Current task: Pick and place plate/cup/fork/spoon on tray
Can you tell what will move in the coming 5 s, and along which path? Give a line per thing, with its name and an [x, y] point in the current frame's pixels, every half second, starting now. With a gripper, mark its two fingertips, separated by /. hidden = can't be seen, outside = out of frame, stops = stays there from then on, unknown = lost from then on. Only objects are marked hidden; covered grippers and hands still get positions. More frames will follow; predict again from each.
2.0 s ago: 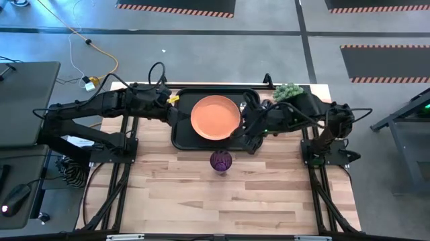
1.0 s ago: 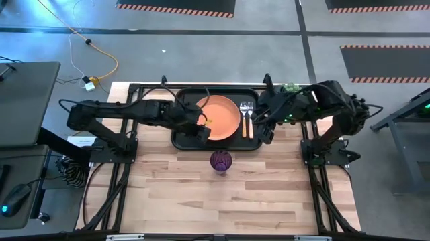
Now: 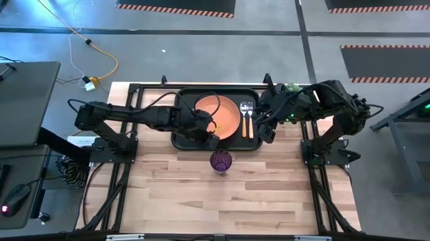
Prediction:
robot's left gripper: [215, 140]/[217, 141] [212, 144]/[214, 145] [222, 143]/[224, 146] [227, 130]/[230, 134] [223, 120]/[226, 124] [223, 116]/[226, 120] [226, 137]/[229, 141] [218, 143]/[221, 148] [216, 149]/[219, 154] [214, 149]/[216, 154] [214, 150]/[216, 152]

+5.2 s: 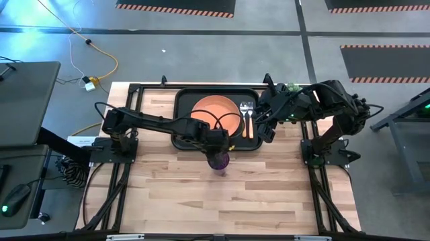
purple cup: [218, 160] [217, 156] [208, 135] [199, 116] [192, 104] [185, 91] stops
robot's left gripper: [215, 151]/[215, 151] [214, 147]/[214, 148] [203, 126]/[203, 126] [192, 104]/[192, 104] [179, 86]/[179, 86] [177, 82]/[177, 82] stops
robot's right gripper: [252, 116]/[254, 111] [252, 116]/[254, 111] [252, 117]/[254, 111] [252, 114]/[254, 109] [252, 105]/[254, 101] [252, 98]/[256, 93] stops

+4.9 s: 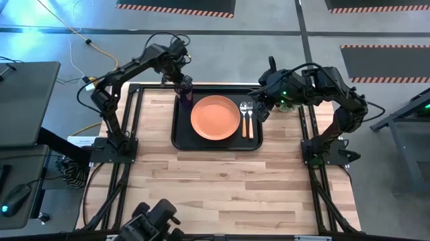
robot's left gripper: [177, 82]/[179, 83] [175, 79]/[177, 80] [173, 73]/[174, 74] [193, 98]/[193, 100] [187, 122]/[187, 124] [172, 126]/[172, 128] [167, 123]/[167, 124] stops
robot's right gripper: [252, 97]/[256, 93] [252, 97]/[256, 93] [252, 94]/[256, 89] [251, 89]/[255, 85] [252, 87]/[256, 83] [251, 86]/[255, 82] [249, 85]/[253, 81] [251, 83]/[255, 78] [285, 75]/[289, 71] [279, 98]/[281, 94] [273, 123]/[274, 119]

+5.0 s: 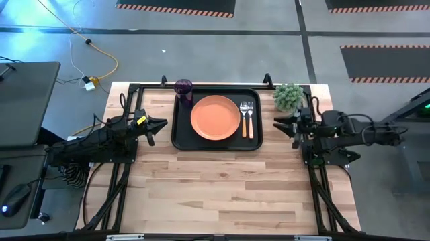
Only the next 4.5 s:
robot's right gripper: [273, 123]/[274, 119] [269, 133]/[269, 129] [266, 145]/[266, 141] stops

